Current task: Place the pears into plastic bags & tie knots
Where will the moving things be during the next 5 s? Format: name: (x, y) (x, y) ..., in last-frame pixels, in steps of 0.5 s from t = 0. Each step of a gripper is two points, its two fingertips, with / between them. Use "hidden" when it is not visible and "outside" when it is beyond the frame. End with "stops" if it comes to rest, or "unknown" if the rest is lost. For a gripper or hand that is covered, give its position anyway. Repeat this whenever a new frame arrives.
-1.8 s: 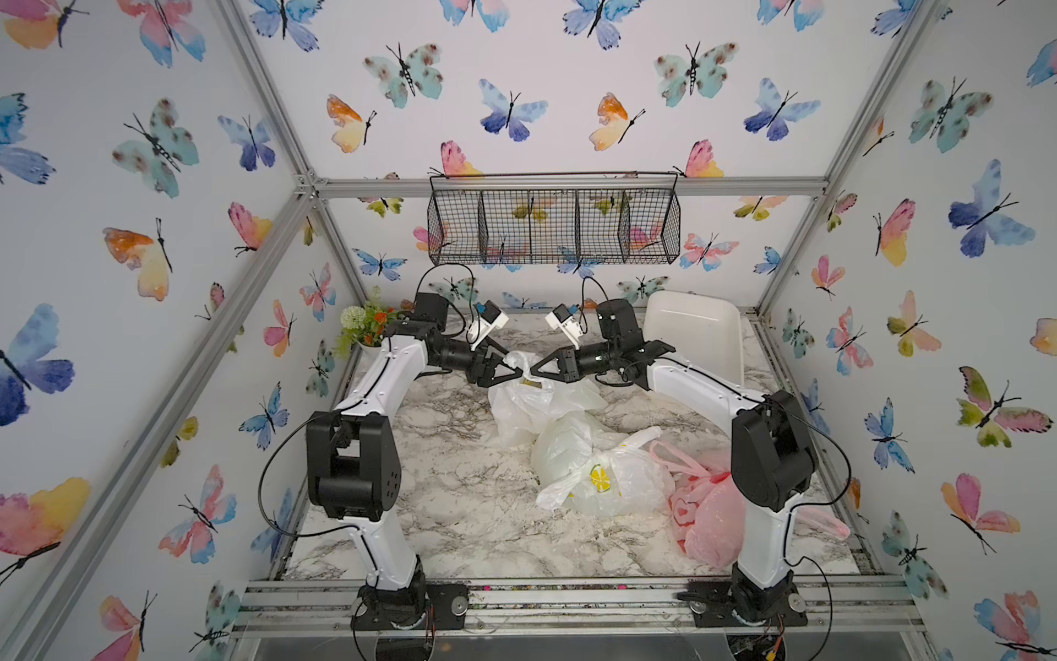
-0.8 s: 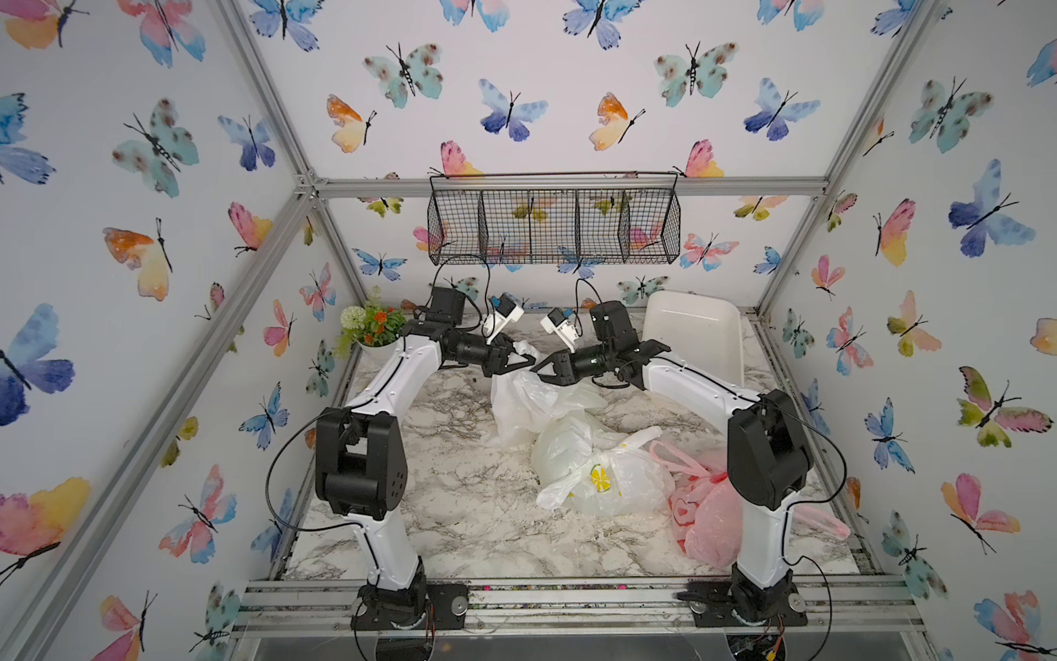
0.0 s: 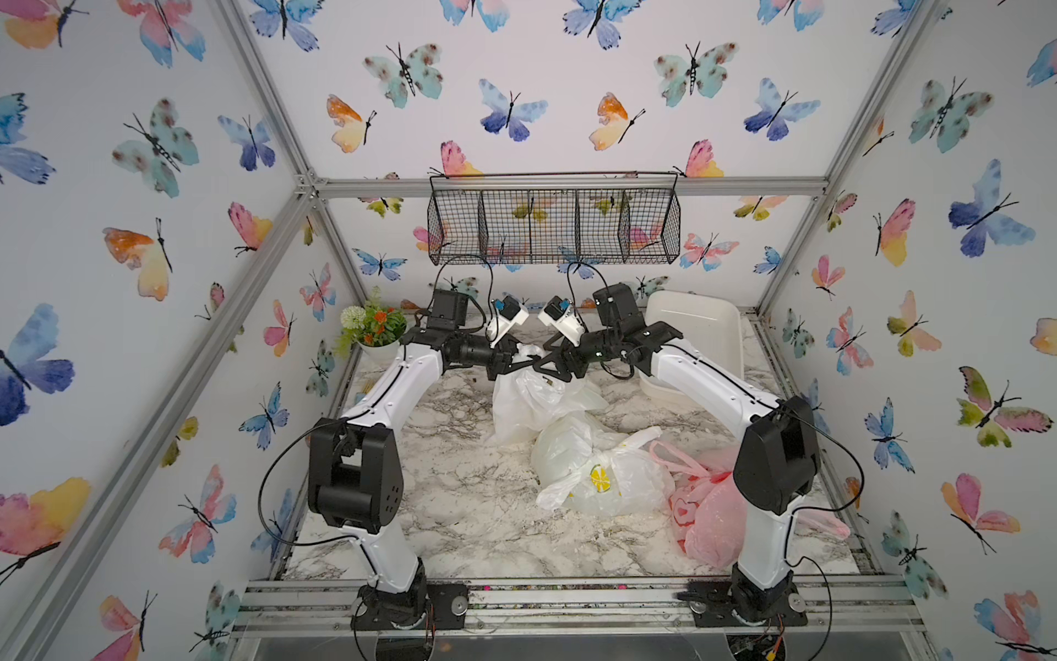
robot's left gripper: (538, 356)/(539, 358) (538, 354)/(539, 357) (508, 362)/(517, 372) (545, 381)/(546, 382) (549, 383)/(554, 394) (504, 349)/(516, 360) (519, 357)/(521, 358) (511, 351)/(511, 351) (531, 359)/(531, 359) (502, 355)/(512, 359) (510, 350)/(521, 360)
robot's right gripper: (533, 366)/(543, 346) (532, 367)/(536, 357) (536, 368)/(537, 368) (531, 344)/(532, 344) (533, 348)/(533, 347) (529, 358)/(529, 357) (526, 364)/(526, 363) (528, 368)/(528, 367) (528, 364)/(528, 356) stops

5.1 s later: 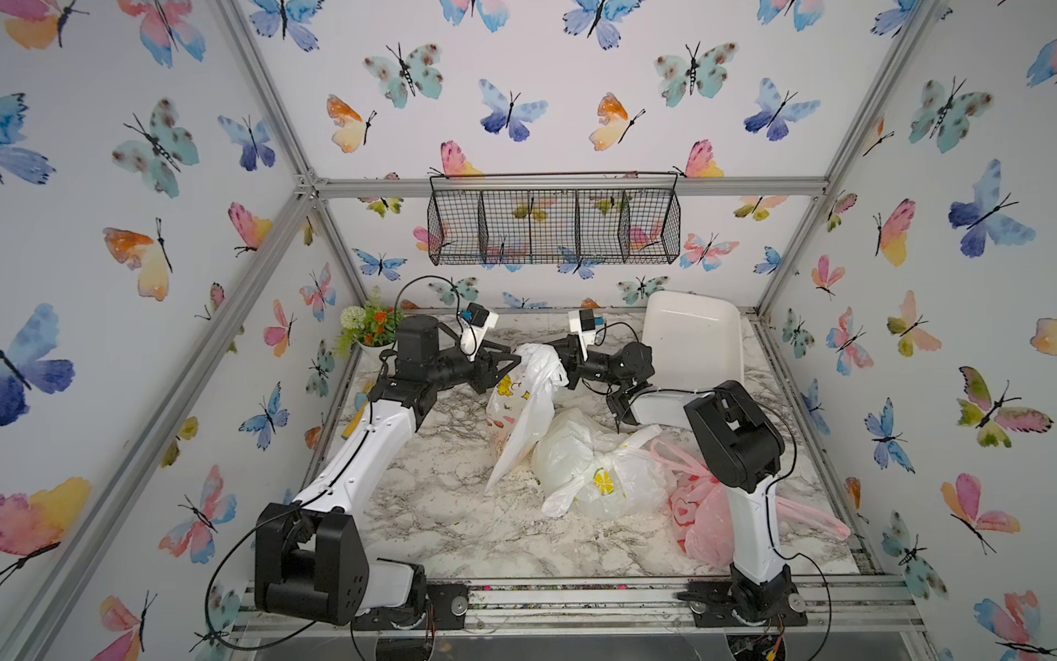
robot's left gripper: (511, 350)/(521, 359) (520, 352)/(527, 360) (520, 357)/(530, 371) (524, 360)/(527, 363) (513, 354)/(514, 355) (508, 355)/(509, 355) (509, 356)/(511, 357) (491, 353)/(492, 354) (468, 359)/(470, 359) (527, 345)/(540, 359) (523, 362)/(535, 378)
robot's right gripper: (527, 355)/(527, 353) (526, 356)/(526, 353) (525, 355)/(524, 351) (524, 357)/(523, 353) (541, 363)/(543, 358) (534, 378)/(543, 371) (519, 379)/(529, 374) (544, 380)/(544, 379) (586, 391)/(586, 391) stops

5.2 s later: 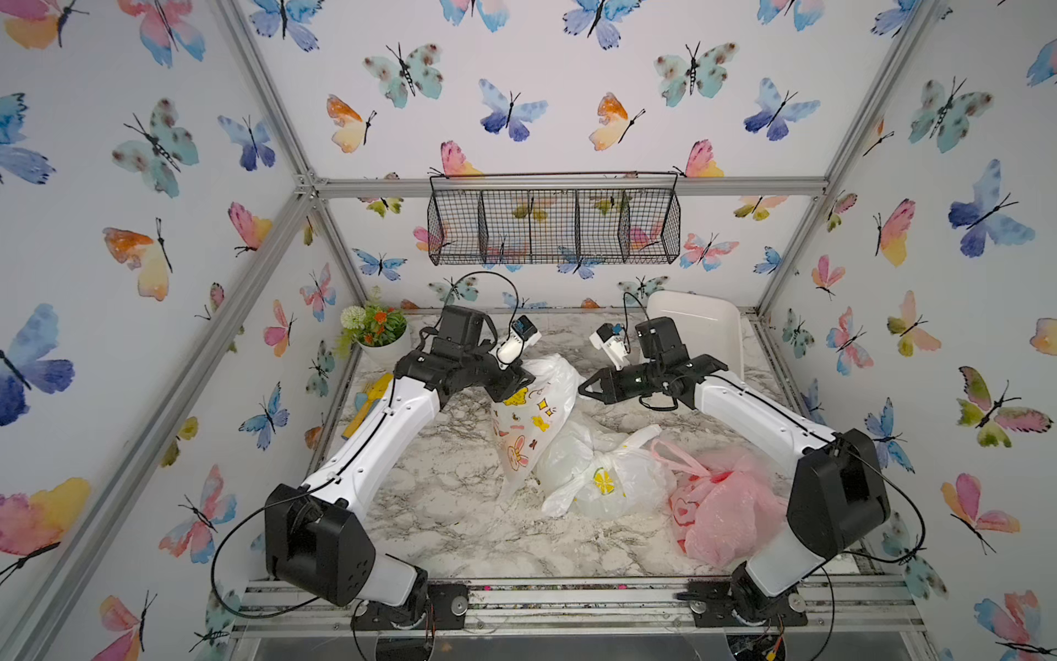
white printed plastic bag: (532, 415) (532, 415) (529, 423) (528, 424) (528, 423) (528, 422) (522, 429) (516, 433) stops
robot's left gripper: (523, 365)/(535, 380) (527, 368)/(528, 369) (489, 365)/(491, 366) (447, 368)/(464, 370) (493, 365)/(510, 365) (507, 372)/(517, 371) (465, 402)/(466, 402) (423, 382)/(450, 376) (373, 411)/(417, 394) (377, 404)/(420, 390) (399, 422)/(441, 415)
robot's right gripper: (578, 389)/(578, 389) (579, 390)/(579, 390) (596, 396)/(596, 396) (594, 402)/(594, 402) (591, 400)/(591, 399) (590, 397)/(590, 397) (602, 414)/(602, 414) (609, 392)/(631, 390) (686, 384)/(731, 390) (697, 400)/(741, 408) (694, 400)/(737, 405)

